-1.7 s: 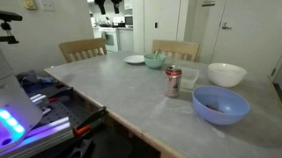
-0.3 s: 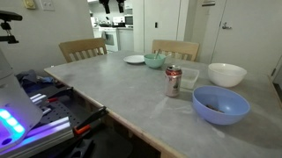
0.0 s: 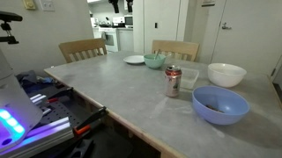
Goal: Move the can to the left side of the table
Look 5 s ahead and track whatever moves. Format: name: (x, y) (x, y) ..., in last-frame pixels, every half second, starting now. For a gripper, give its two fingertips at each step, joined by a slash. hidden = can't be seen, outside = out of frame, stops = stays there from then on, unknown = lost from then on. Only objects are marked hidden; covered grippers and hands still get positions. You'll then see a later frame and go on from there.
gripper: (131, 12)/(118, 13) (155, 15)/(142, 16) (173, 22)/(159, 23) (187, 27)/(174, 27) (192, 39)/(181, 36) (190, 54)/(182, 50) (176, 65)/(171, 59) (171, 68)/(166, 59) (173, 73)/(168, 63) (175, 76)/(170, 66) (177, 74)/(171, 65)

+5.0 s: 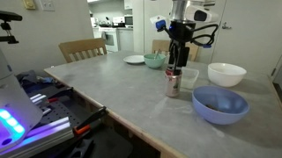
pink soda can: (173, 81) (172, 80) (171, 79) (175, 77) (174, 70) (161, 61) (136, 54) (121, 51) (117, 51) (110, 52) (102, 55)
gripper: (177, 74)/(171, 65) (175, 71)/(170, 62) (174, 72)/(170, 65) (176, 71)/(172, 65) (178, 63)/(173, 59) (165, 51)/(158, 49) (139, 46)/(132, 46) (120, 41)/(113, 41) (121, 41)/(113, 42) (115, 44)/(107, 44) (105, 48)/(96, 48)

